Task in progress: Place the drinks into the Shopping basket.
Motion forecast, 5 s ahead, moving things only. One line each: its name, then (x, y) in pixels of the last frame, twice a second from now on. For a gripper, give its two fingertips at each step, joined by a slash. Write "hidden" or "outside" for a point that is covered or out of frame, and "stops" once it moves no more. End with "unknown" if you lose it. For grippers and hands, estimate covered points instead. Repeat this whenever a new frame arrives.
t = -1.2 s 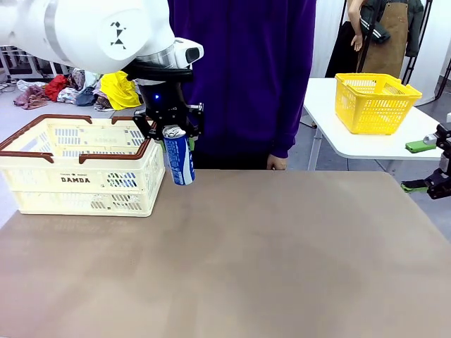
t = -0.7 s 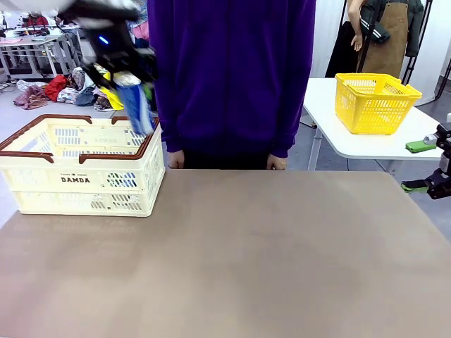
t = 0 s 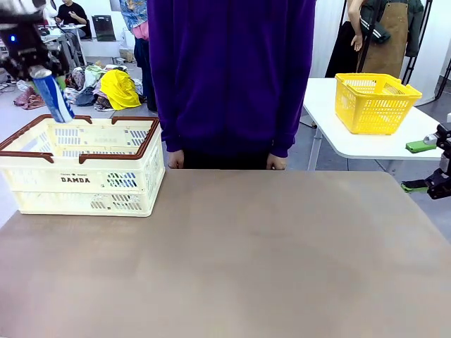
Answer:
blue and white drink can: (53, 95) (69, 134) (79, 159) (83, 170) (85, 177) (87, 187) (89, 192) stops
robot's left gripper: (64, 88)/(43, 90) (77, 130)/(59, 134) (88, 153)/(70, 157) (90, 166)/(72, 169) (91, 167)/(73, 170) (95, 163)/(66, 168) (92, 146)/(61, 152) (81, 73)/(45, 83) (113, 44)/(92, 77) (27, 84)/(32, 129) outside/(5, 172)

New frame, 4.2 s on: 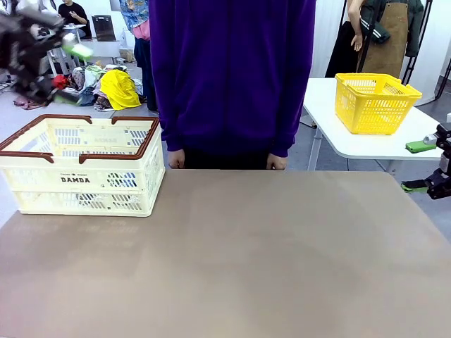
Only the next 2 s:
robot's left gripper: (91, 59)/(82, 98) (2, 107)/(8, 152) outside/(3, 171) outside outside

